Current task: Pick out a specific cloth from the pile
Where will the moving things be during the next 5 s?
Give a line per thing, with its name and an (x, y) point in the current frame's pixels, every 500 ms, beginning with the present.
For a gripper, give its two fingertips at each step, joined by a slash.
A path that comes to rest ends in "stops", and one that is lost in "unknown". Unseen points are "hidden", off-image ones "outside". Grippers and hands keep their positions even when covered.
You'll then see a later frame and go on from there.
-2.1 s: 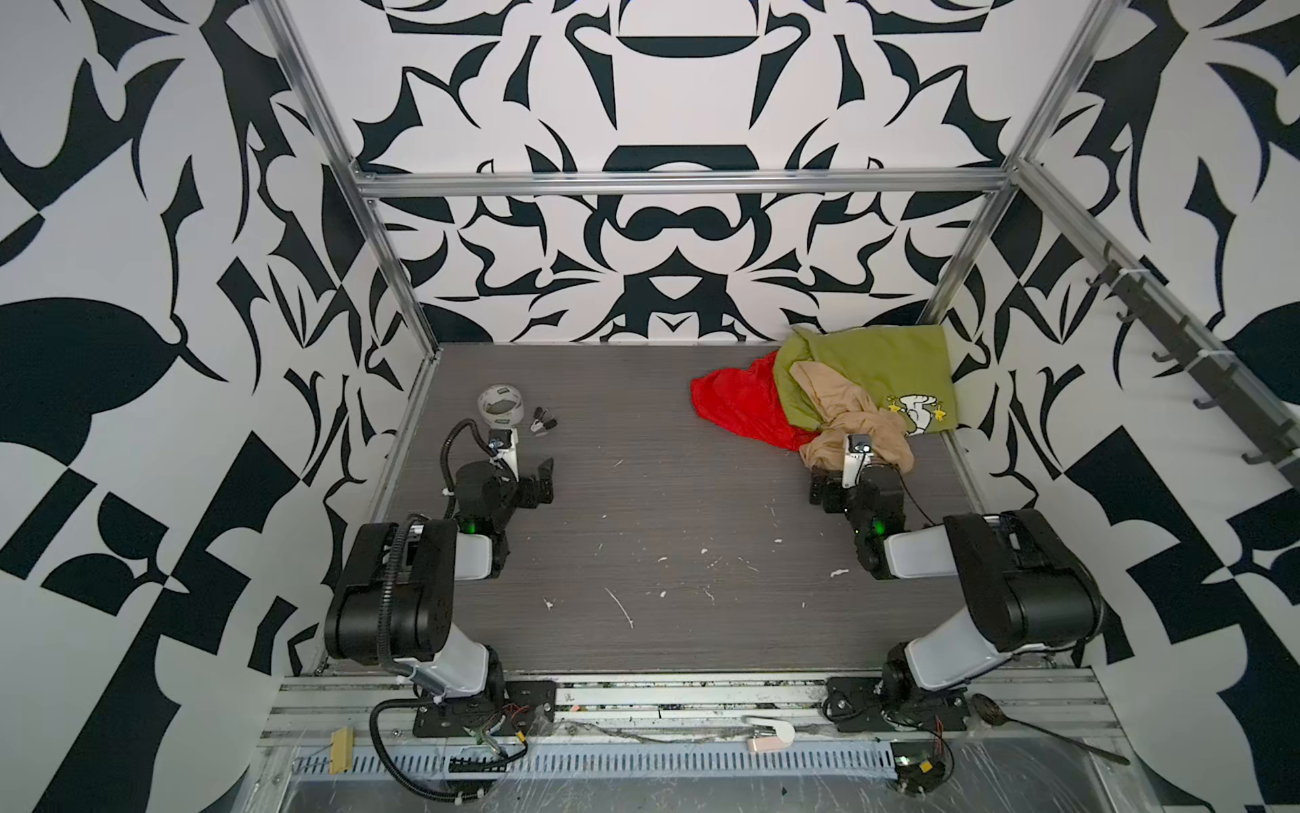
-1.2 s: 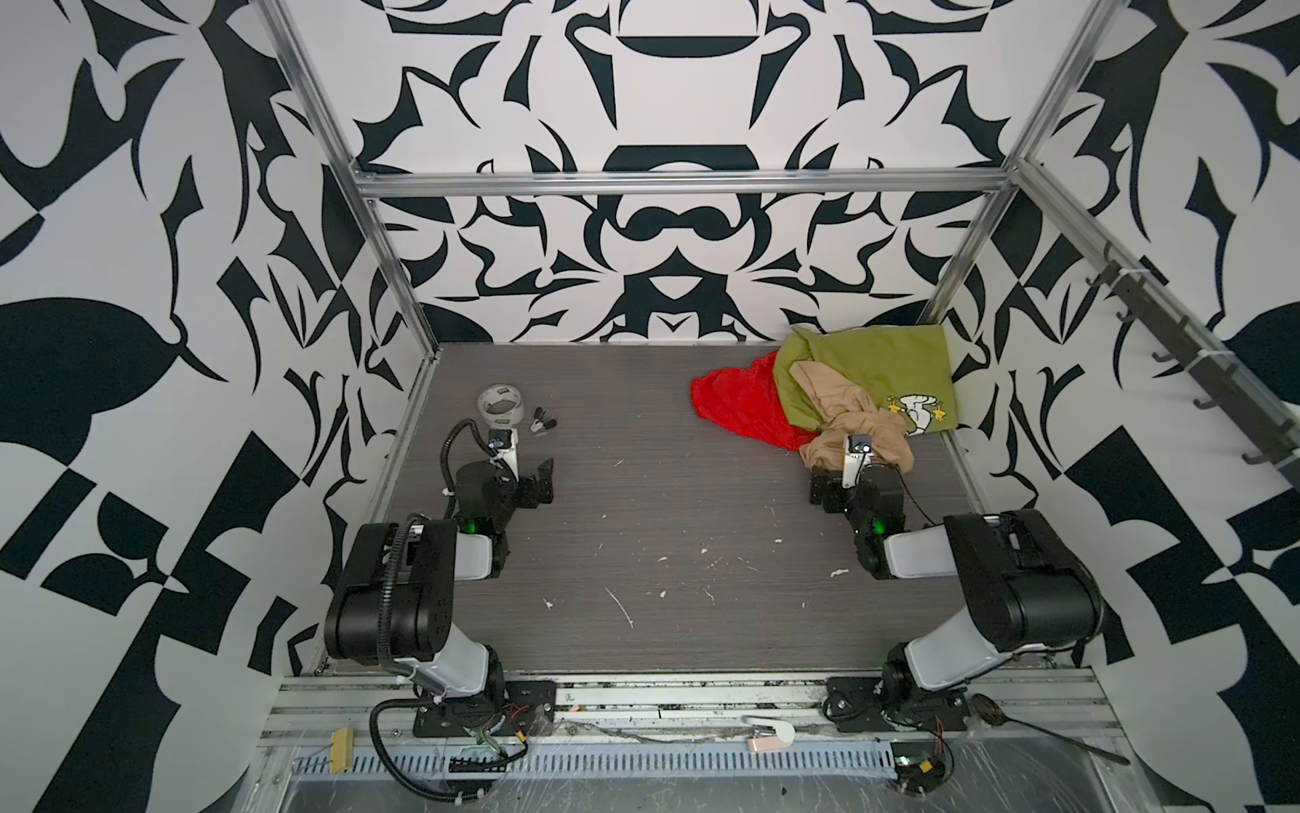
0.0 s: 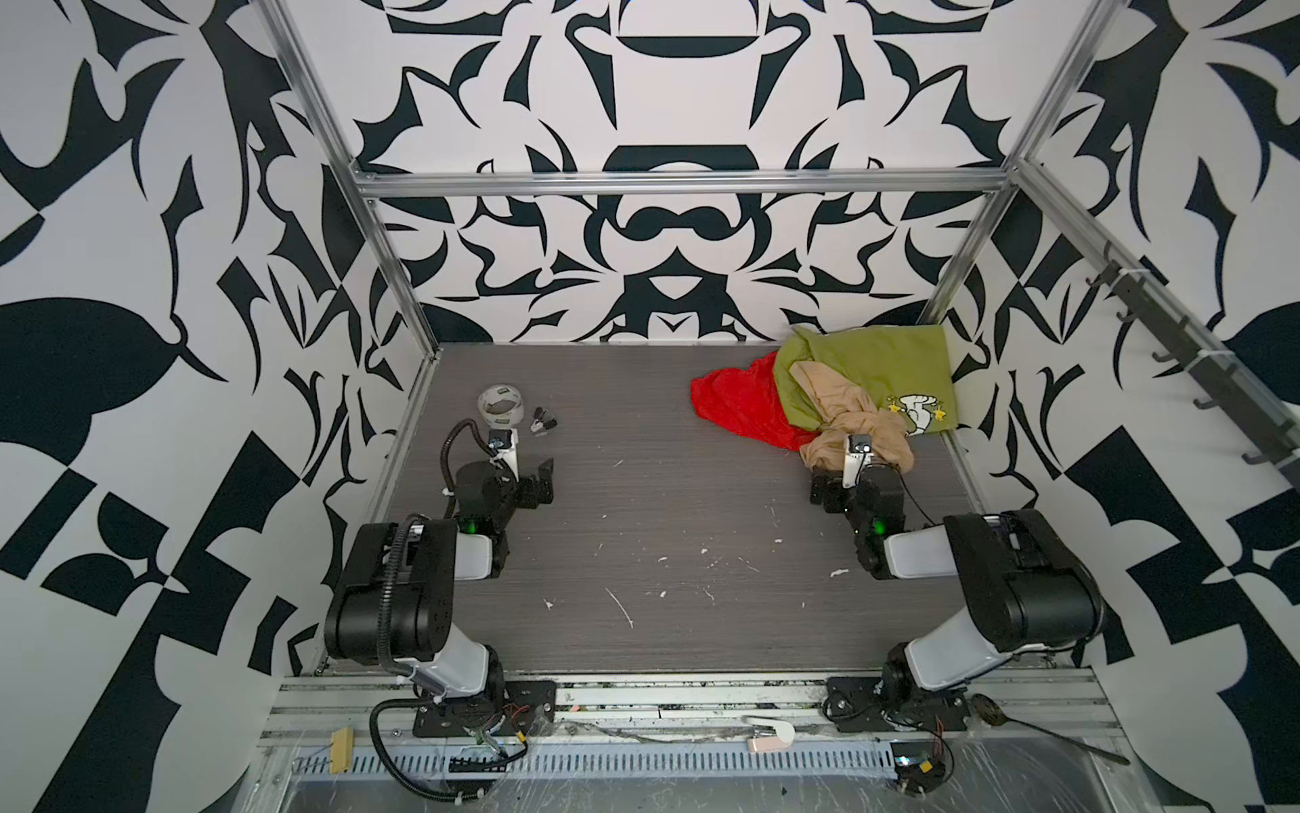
robot's left gripper: (504, 459)/(551, 461) (504, 459)/(551, 461) (470, 420)/(521, 410) (512, 394)/(563, 382) (593, 381)/(637, 373) (638, 378)/(674, 370) (669, 388)/(696, 378) (685, 395)/(707, 382) (692, 393)/(713, 380) (708, 395)/(718, 388) (713, 396)/(714, 395)
robot's right gripper: (815, 468)/(864, 467) (815, 468)/(864, 467) (832, 432)/(884, 434) (846, 390)/(899, 399) (826, 381)/(874, 394) (803, 378)/(844, 392) (777, 389)/(816, 403) (766, 389)/(803, 402) stops

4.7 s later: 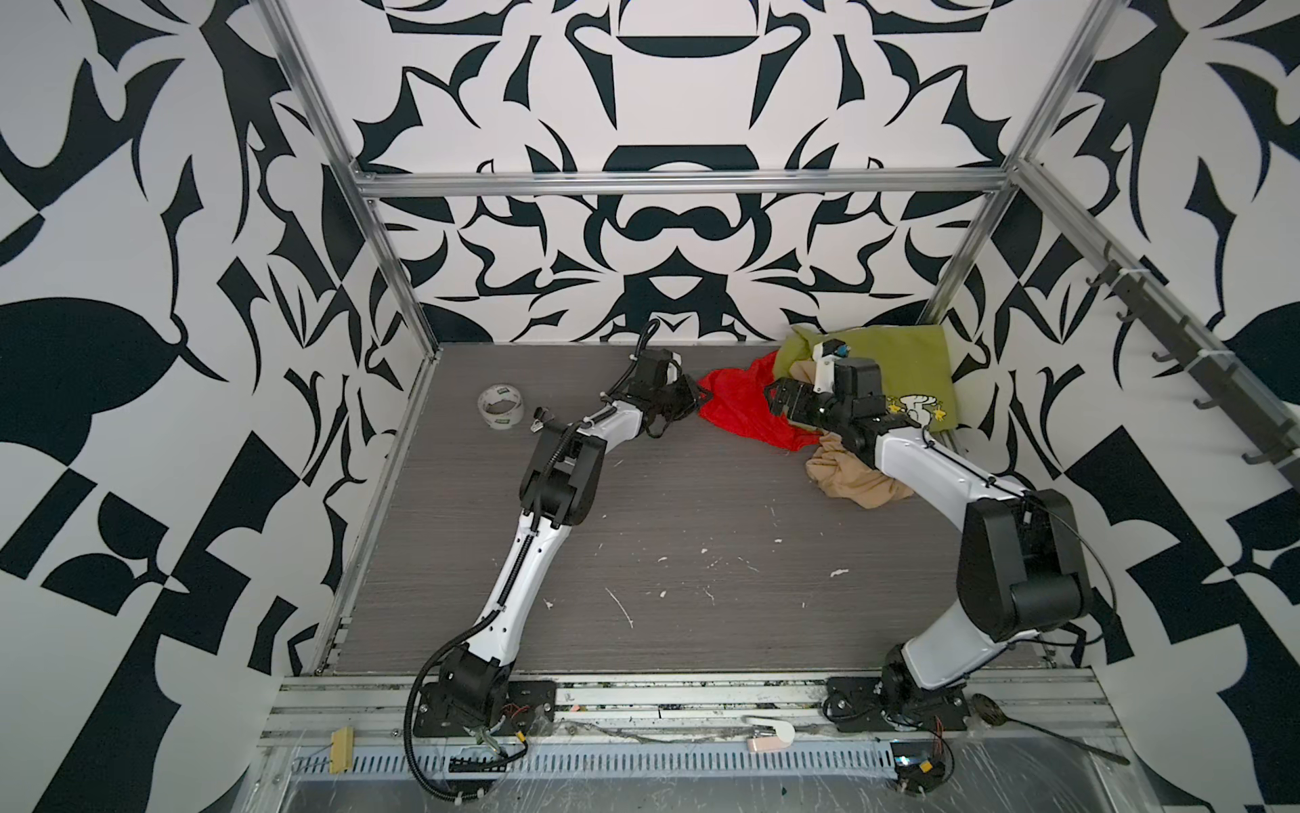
red cloth: (756, 402) (759, 401) (765, 400) (770, 399) (773, 391) (769, 377) (761, 373) (752, 377) (746, 386) stops
robot's left gripper: (711, 397)/(714, 394) (715, 396)/(715, 395) (735, 368)/(735, 367) (745, 363)/(745, 363) (756, 344)/(756, 344) (768, 321)/(769, 320) (773, 308)/(773, 307) (775, 292)/(775, 291) (775, 285)/(775, 285) stops
robot's right gripper: (765, 389)/(804, 400) (768, 394)/(807, 404) (772, 394)/(813, 402) (778, 395)/(821, 401) (779, 397)/(823, 402) (781, 395)/(824, 401) (782, 394)/(826, 400) (786, 388)/(831, 394) (789, 389)/(834, 395) (794, 384)/(840, 388) (786, 406)/(830, 383)

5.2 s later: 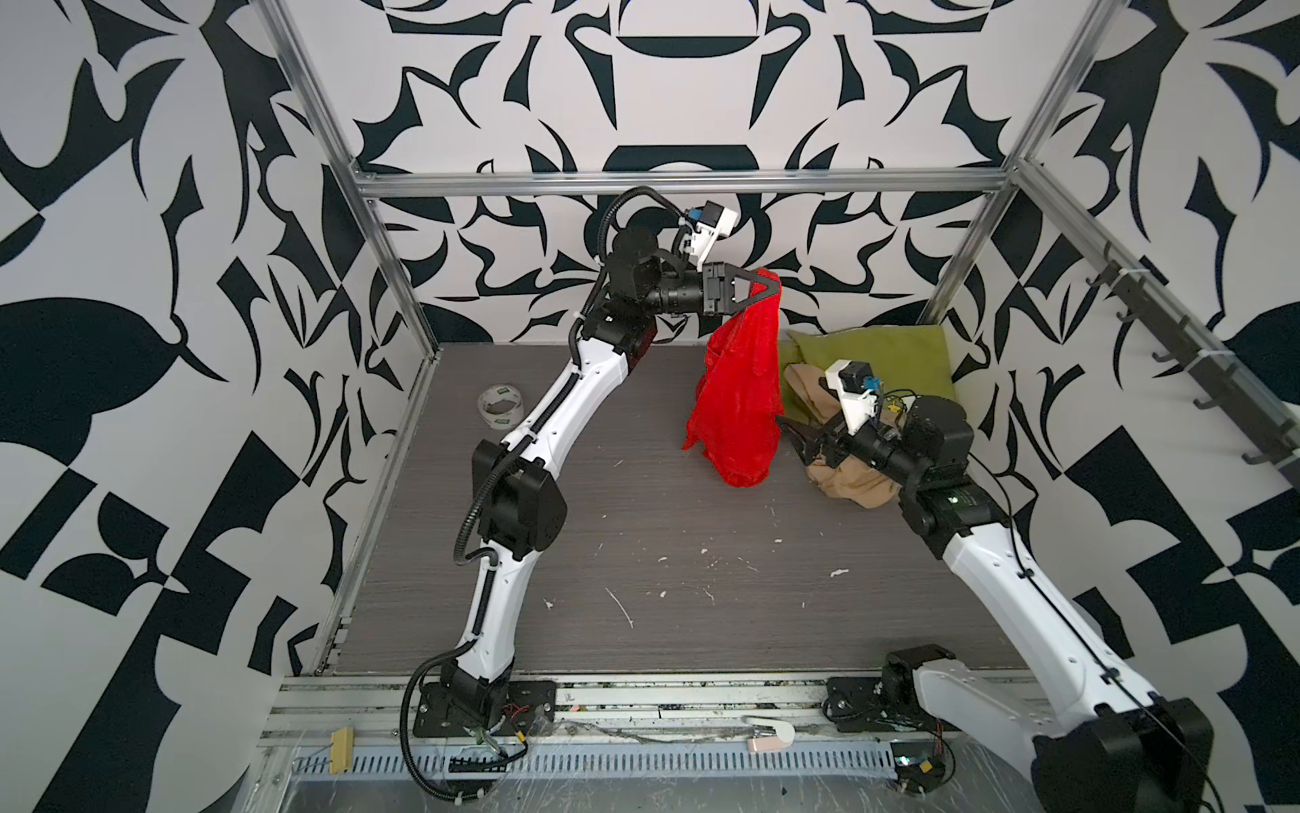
red cloth: (737, 392) (733, 406) (731, 423) (729, 421) (727, 417) (731, 423) (726, 438) (715, 443) (695, 447) (688, 456) (676, 468)
robot's left gripper: (777, 285)/(778, 285) (774, 306)/(774, 306) (774, 320)/(774, 320) (772, 324)/(772, 324) (769, 324)/(769, 325) (705, 328)/(706, 327) (675, 347)/(679, 345) (624, 339)/(640, 330) (570, 328)/(594, 315) (555, 343)/(582, 328) (531, 348)/(565, 335)
robot's right gripper: (778, 416)/(818, 382) (768, 420)/(802, 378) (731, 408)/(760, 360) (716, 386)/(734, 358) (724, 370)/(725, 368) (731, 375)/(733, 373) (729, 383)/(731, 381) (707, 398)/(708, 396) (691, 378)/(692, 376) (684, 384)/(684, 381) (663, 399)/(664, 397)

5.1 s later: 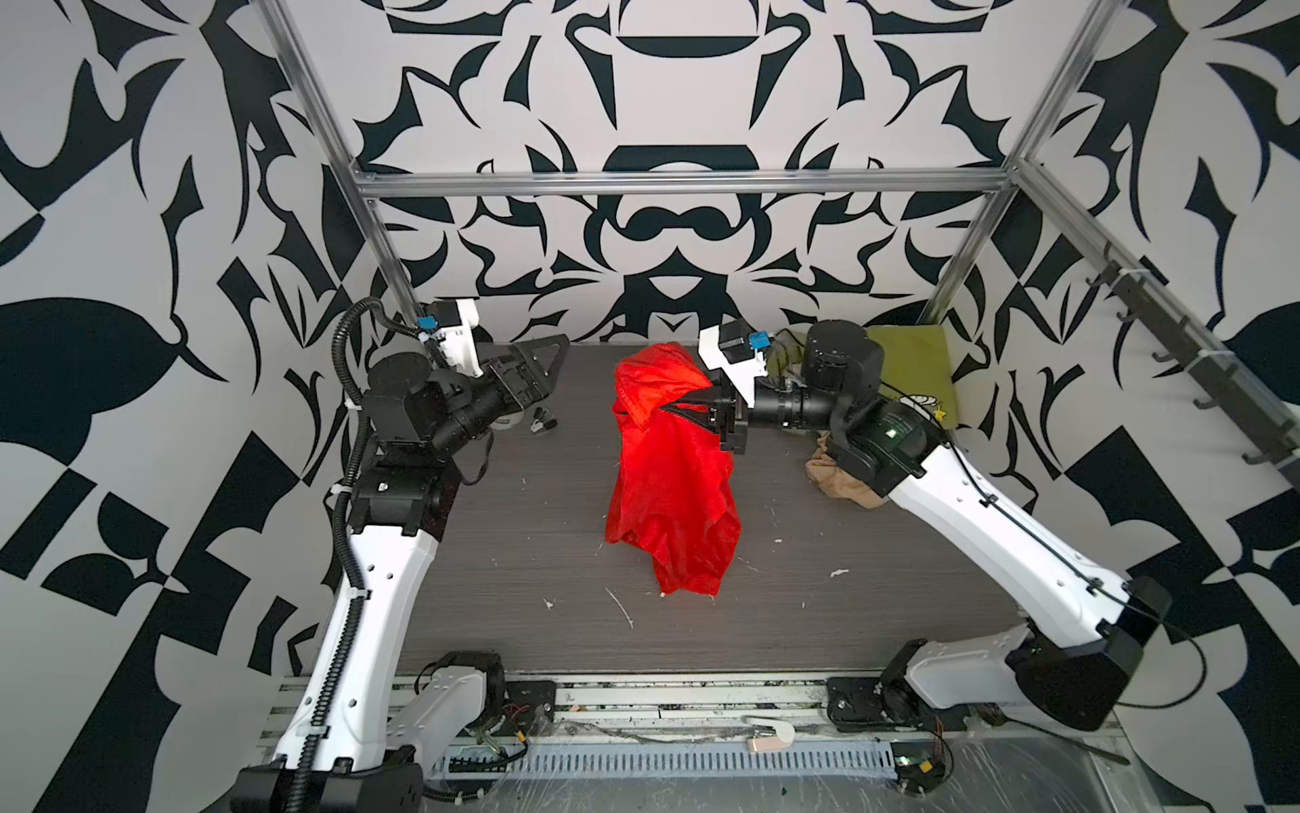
red cloth: (672, 472) (660, 467) (665, 467) (670, 490) (668, 515) (668, 522) (668, 516) (669, 511) stops
robot's left gripper: (531, 353)/(565, 340) (530, 365)/(566, 351) (532, 383)/(567, 369) (534, 387)/(568, 372) (536, 385)/(569, 370) (542, 398)/(574, 380) (544, 397)/(575, 379) (546, 399)/(577, 381) (562, 417)/(591, 397) (568, 421)/(599, 401) (562, 432)/(597, 416)
robot's right gripper: (657, 400)/(657, 398) (640, 378)/(640, 376) (652, 369)/(653, 367) (661, 417)/(662, 415) (657, 483)/(658, 481) (660, 486)/(661, 485) (655, 474)/(660, 470) (655, 469)/(668, 460) (660, 462)/(681, 455) (661, 454)/(692, 448) (684, 439)/(718, 432)

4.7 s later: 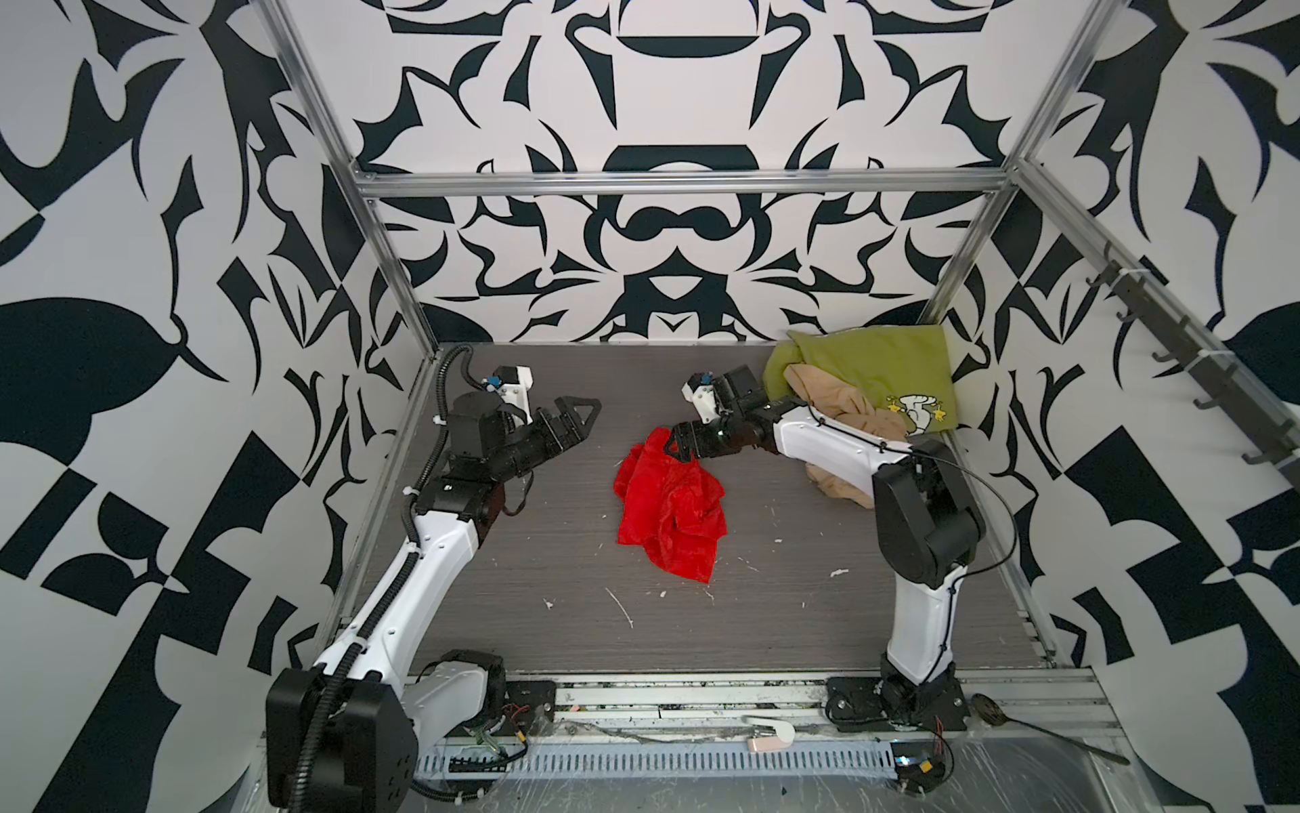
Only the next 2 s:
robot's left gripper: (568, 423)/(599, 404) (540, 454)/(580, 439) (489, 471)/(541, 462) (497, 468)/(547, 467) (502, 462)/(550, 463)
robot's right gripper: (666, 449)/(698, 444) (713, 459)/(748, 448) (772, 461)/(821, 446) (812, 480)/(863, 474) (817, 467)/(869, 467)

